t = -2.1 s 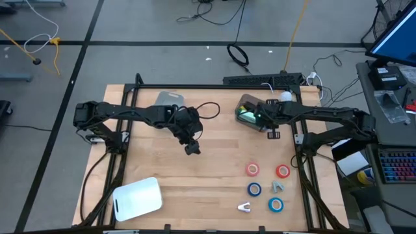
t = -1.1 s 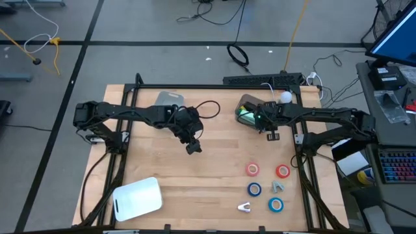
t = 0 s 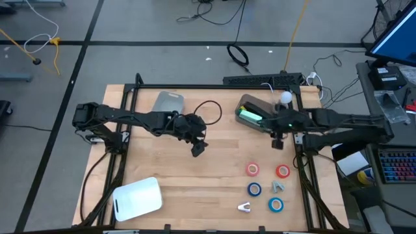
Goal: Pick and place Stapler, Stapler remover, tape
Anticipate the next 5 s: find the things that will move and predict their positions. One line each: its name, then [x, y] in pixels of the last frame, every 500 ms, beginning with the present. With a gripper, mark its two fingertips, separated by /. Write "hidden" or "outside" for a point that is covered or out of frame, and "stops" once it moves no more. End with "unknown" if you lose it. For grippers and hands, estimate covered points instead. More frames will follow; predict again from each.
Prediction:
red tape roll: [283, 171] [283, 171] [283, 171] [283, 171] [282, 171] [282, 171] [280, 173] [267, 173] [246, 166] [235, 158] [221, 148]
robot's left gripper: [205, 137]/[208, 145] [211, 142]/[213, 152] [207, 148]/[207, 158] [195, 149]/[195, 159] [194, 152]/[194, 162] [194, 152]/[194, 162] [194, 152]/[195, 161] [194, 152]/[195, 161] [197, 150]/[197, 159] [199, 145]/[199, 153] [200, 142]/[200, 149]
robot's right gripper: [262, 131]/[263, 125] [272, 160]/[271, 155] [289, 167]/[290, 163] [286, 168]/[288, 164] [286, 170]/[289, 165] [286, 169]/[289, 166] [286, 169]/[287, 168] [272, 176]/[272, 175] [247, 165]/[247, 164] [234, 156]/[234, 155] [220, 145]/[220, 145]

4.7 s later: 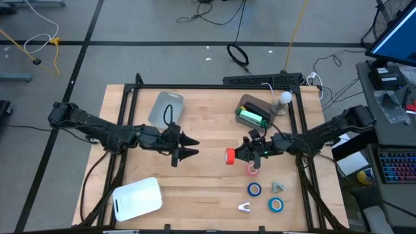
red tape roll: [229, 156] [215, 143] [208, 140] [206, 140] [205, 139] [203, 139] [202, 139] [201, 144] [196, 149] [177, 135] [163, 118]
robot's left gripper: [200, 143]/[200, 151] [200, 142]/[200, 149] [201, 141]/[200, 148] [202, 141]/[202, 148] [203, 142]/[203, 149] [204, 139]/[204, 145] [205, 142]/[204, 148] [204, 149]/[204, 150] [200, 155]/[200, 156] [181, 141]/[182, 142] [163, 120]/[164, 121]
robot's right gripper: [229, 154]/[229, 153] [214, 141]/[215, 140] [210, 136]/[210, 136] [206, 136]/[206, 136] [207, 136]/[207, 136] [203, 136]/[204, 136] [203, 136]/[203, 135] [202, 139]/[203, 137] [209, 154]/[209, 152] [212, 160]/[212, 158] [211, 160]/[211, 157]

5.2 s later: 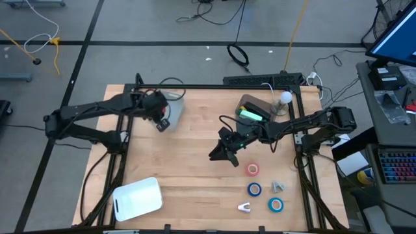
red tape roll: [161, 112] hidden hidden hidden hidden hidden [168, 104] stops
robot's left gripper: [163, 114]/[163, 115] [167, 108]/[168, 109] [169, 108]/[169, 109] [169, 107]/[170, 108] [169, 106]/[171, 109] [168, 105]/[171, 110] [174, 109]/[177, 114] [172, 120]/[172, 128] [177, 138]/[174, 146] [179, 141]/[177, 149] [180, 141]/[177, 149]
robot's right gripper: [210, 159]/[209, 156] [209, 158]/[208, 155] [208, 151]/[207, 149] [208, 151]/[207, 148] [208, 151]/[207, 148] [208, 151]/[207, 148] [208, 150]/[207, 149] [224, 157]/[225, 154] [257, 159]/[260, 157] [258, 166]/[261, 164] [257, 165]/[260, 163]

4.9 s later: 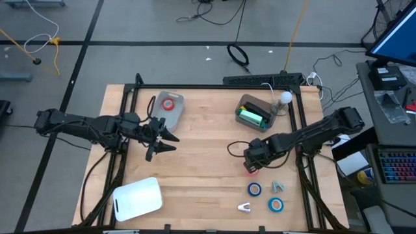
pink tape roll: [252, 169] [252, 169] [252, 169] [253, 169] [253, 168] [254, 166] [244, 155] [231, 143] [218, 131] stops
robot's left gripper: [180, 141]/[177, 149] [180, 141]/[177, 149] [180, 141]/[177, 149] [179, 142]/[177, 149] [179, 142]/[177, 150] [179, 142]/[177, 150] [182, 139]/[181, 146] [196, 136]/[195, 142] [210, 134]/[209, 140] [214, 134]/[214, 141] [214, 132]/[214, 138]
robot's right gripper: [257, 165]/[260, 163] [256, 164]/[260, 162] [254, 165]/[261, 161] [253, 165]/[260, 161] [254, 168]/[261, 165] [258, 167]/[259, 166] [228, 144]/[228, 144] [218, 131]/[218, 130] stops

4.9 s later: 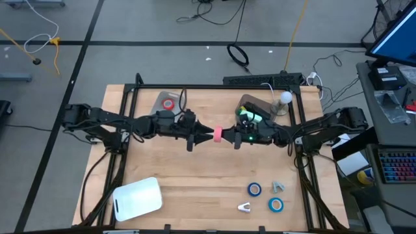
pink tape roll: [218, 134] [218, 133] [217, 131] [216, 130] [216, 130] [202, 128] [176, 120] hidden hidden hidden hidden
robot's left gripper: [214, 132]/[214, 138] [215, 131]/[214, 137] [215, 131]/[215, 136] [216, 130]/[216, 135] [216, 132]/[216, 133] [207, 132]/[207, 133] [174, 120]/[175, 121] [167, 115]/[167, 116] [167, 118]/[167, 119] stops
robot's right gripper: [216, 132]/[216, 131] [216, 130]/[217, 129] [216, 128]/[216, 128] [215, 127]/[215, 126] [215, 127]/[215, 127] [220, 152]/[221, 148] [222, 155]/[222, 150] [220, 149]/[219, 143] [219, 145]/[219, 140] stops

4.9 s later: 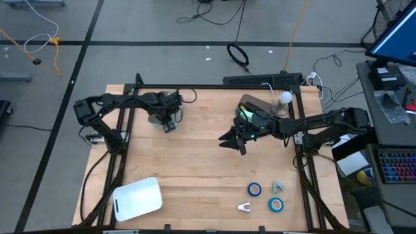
light blue tape roll: [276, 205] [276, 205] [276, 205] [276, 205] [276, 205] [276, 205] [276, 205] [276, 205] [276, 205] [268, 204] [255, 203]
robot's left gripper: [166, 118]/[167, 120] [165, 116]/[167, 121] [174, 105]/[176, 110] [183, 120]/[184, 125] [180, 140]/[179, 146] [180, 145]/[180, 150] stops
robot's right gripper: [219, 144]/[219, 139] [219, 144]/[219, 139] [220, 146]/[220, 143] [229, 158]/[230, 153] [250, 177]/[253, 172] [267, 196]/[273, 193] [281, 205]/[289, 204] [278, 205]/[286, 205] [276, 208]/[283, 206] [279, 206]/[283, 205] [270, 219]/[271, 219]

